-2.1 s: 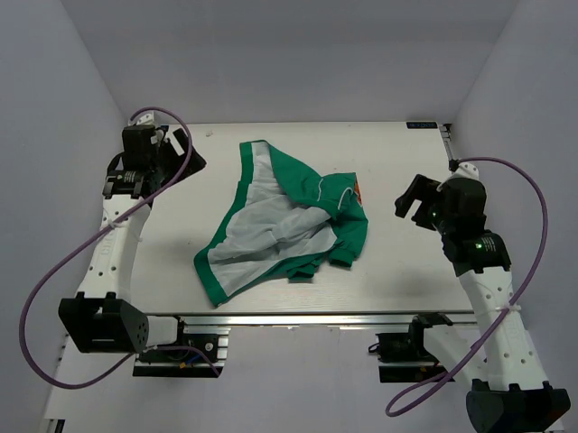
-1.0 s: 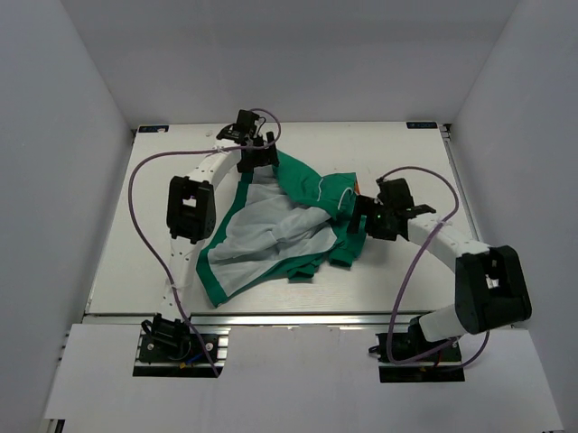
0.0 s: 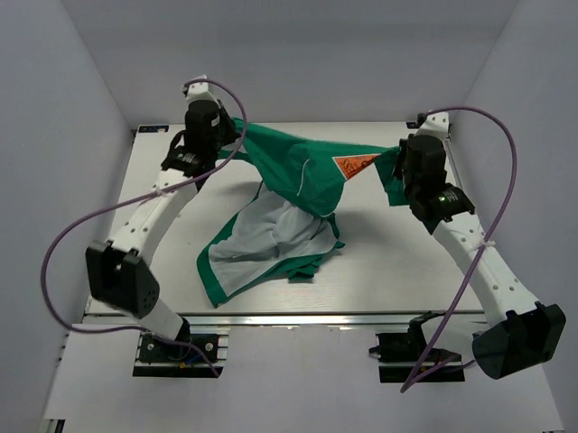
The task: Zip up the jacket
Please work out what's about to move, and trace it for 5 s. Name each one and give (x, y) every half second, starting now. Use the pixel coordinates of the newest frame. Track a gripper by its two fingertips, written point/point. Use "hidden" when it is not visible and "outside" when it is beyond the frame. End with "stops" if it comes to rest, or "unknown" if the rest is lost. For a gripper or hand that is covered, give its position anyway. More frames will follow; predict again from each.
green jacket with grey lining: (291, 206) (289, 195) (283, 206) (283, 206) (297, 203) (327, 210) (327, 204) (327, 193) (322, 189) stops
robot's left gripper: (230, 123)/(230, 123) (229, 138)/(229, 138) (205, 152)/(232, 143) (199, 231)/(226, 219) (199, 245)/(226, 231) (216, 186)/(243, 178) (260, 145)/(283, 144) (251, 182)/(274, 179) (238, 199)/(262, 192) (212, 241)/(238, 230) (226, 266)/(250, 254)
robot's right gripper: (407, 156)/(407, 156) (386, 93)/(389, 93) (355, 169)/(381, 172) (332, 244)/(347, 249) (378, 210)/(378, 210) (404, 177)/(426, 187) (354, 229)/(378, 236) (357, 201)/(380, 210) (371, 186)/(396, 192) (400, 234)/(425, 247) (394, 237)/(413, 248)

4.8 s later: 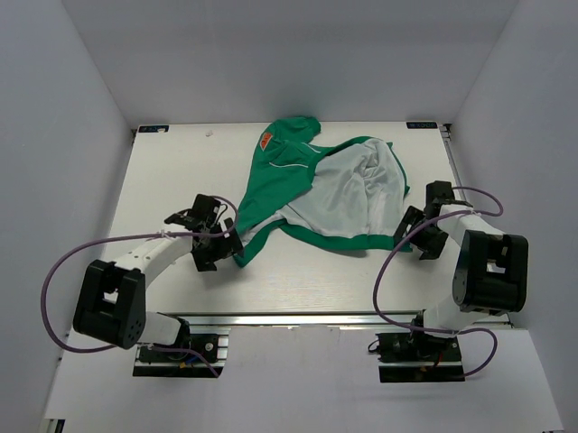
green jacket with grey lining: (322, 189) (322, 189) (328, 191) (333, 199) (319, 205) (315, 209) (316, 210) (317, 209) (315, 191) (315, 181) (315, 180)
robot's left gripper: (217, 268)/(243, 256) (245, 256)/(245, 256) (243, 232)/(243, 232) (237, 245)/(241, 243) (230, 236)/(257, 228) (212, 233)/(236, 218) (257, 199)/(281, 192) (286, 178)/(306, 174) (275, 167)/(291, 157) (271, 155)/(286, 142) (240, 169)/(268, 162)
robot's right gripper: (396, 244)/(420, 257) (396, 238)/(396, 238) (426, 228)/(426, 228) (463, 220)/(463, 220) (377, 212)/(377, 212) (295, 278)/(303, 272) (352, 201)/(378, 204) (376, 195)/(397, 203) (380, 167)/(398, 179) (378, 144)/(397, 153) (346, 185)/(372, 186)

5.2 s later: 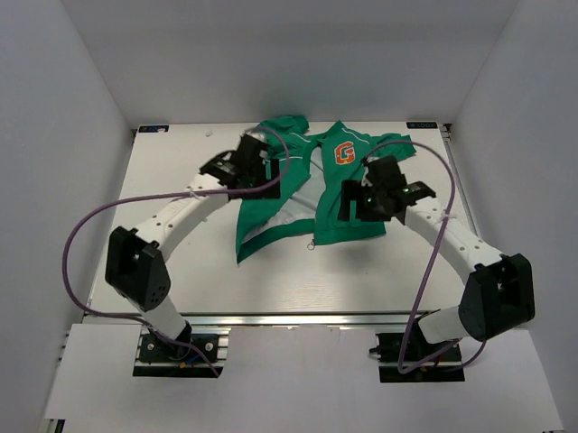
robot's left gripper: (243, 195)/(273, 194) (246, 211)/(274, 213) (238, 220)/(263, 225) (256, 216)/(256, 216) (303, 196)/(303, 196) (278, 207)/(304, 209) (240, 235)/(266, 228) (242, 229)/(268, 221) (236, 225)/(262, 217) (274, 217)/(296, 214) (314, 222)/(325, 221)
robot's right gripper: (339, 217)/(365, 218) (313, 238)/(337, 235) (316, 229)/(341, 228) (327, 234)/(353, 234) (331, 242)/(357, 242) (327, 240)/(352, 239) (317, 235)/(340, 233) (317, 236)/(338, 235) (326, 236)/(327, 236) (333, 248)/(333, 248) (328, 240)/(328, 240)

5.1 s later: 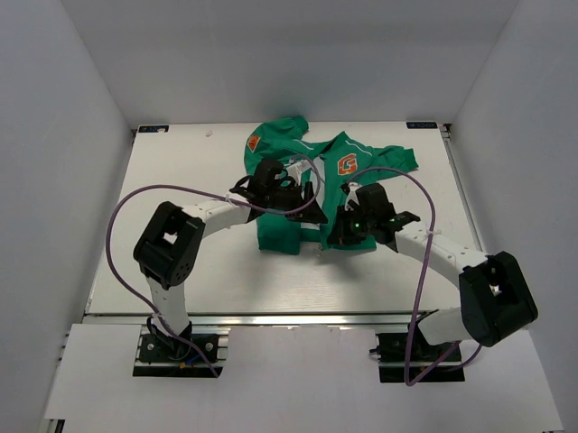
robot's left gripper: (318, 220)/(327, 220) (322, 227)/(333, 226) (334, 229)/(334, 229) (335, 232)/(335, 232) (338, 231)/(338, 231) (338, 230)/(338, 230) (338, 229)/(338, 229) (339, 229)/(339, 229) (338, 229)/(338, 229) (302, 229)/(323, 228) (263, 250)/(290, 251)
robot's right gripper: (328, 240)/(328, 240) (333, 241)/(333, 241) (332, 244)/(335, 244) (328, 245)/(337, 246) (329, 244)/(335, 245) (329, 243)/(338, 244) (332, 248)/(341, 250) (331, 248)/(336, 248) (333, 246)/(333, 246) (341, 247)/(341, 247) (349, 251)/(349, 251)

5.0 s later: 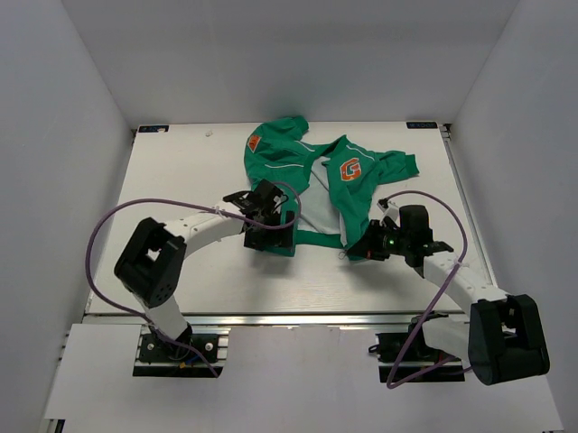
robot's left gripper: (264, 249)/(291, 250) (261, 247)/(289, 251) (264, 250)/(288, 254) (266, 250)/(293, 253) (269, 247)/(293, 249) (268, 250)/(289, 253) (281, 251)/(281, 251) (289, 251)/(289, 251) (311, 230)/(311, 230) (318, 231)/(318, 231) (320, 232)/(320, 232)
robot's right gripper: (349, 251)/(349, 251) (351, 252)/(351, 252) (352, 253)/(352, 253) (353, 254)/(353, 254) (354, 254)/(354, 254) (354, 254)/(354, 254) (355, 255)/(355, 255) (350, 254)/(350, 254) (337, 240)/(337, 240) (332, 238)/(332, 238) (331, 237)/(331, 237)

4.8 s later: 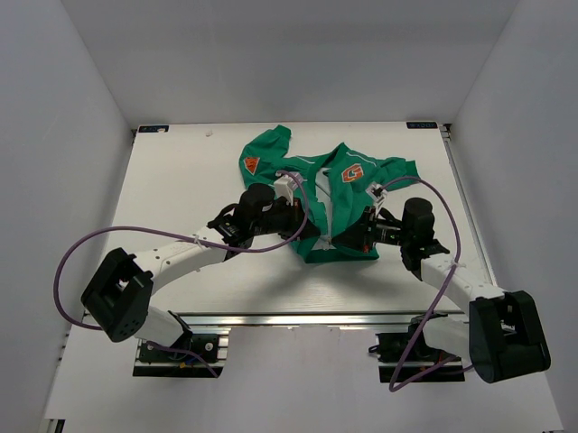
robot's left gripper: (320, 232)/(320, 232) (320, 232)/(320, 232) (321, 232)/(321, 232) (321, 233)/(321, 233) (322, 236)/(322, 236) (322, 243)/(322, 243) (323, 247)/(326, 249) (323, 245)/(330, 248) (320, 239)/(325, 241) (310, 246)/(323, 246) (320, 246)/(324, 245)

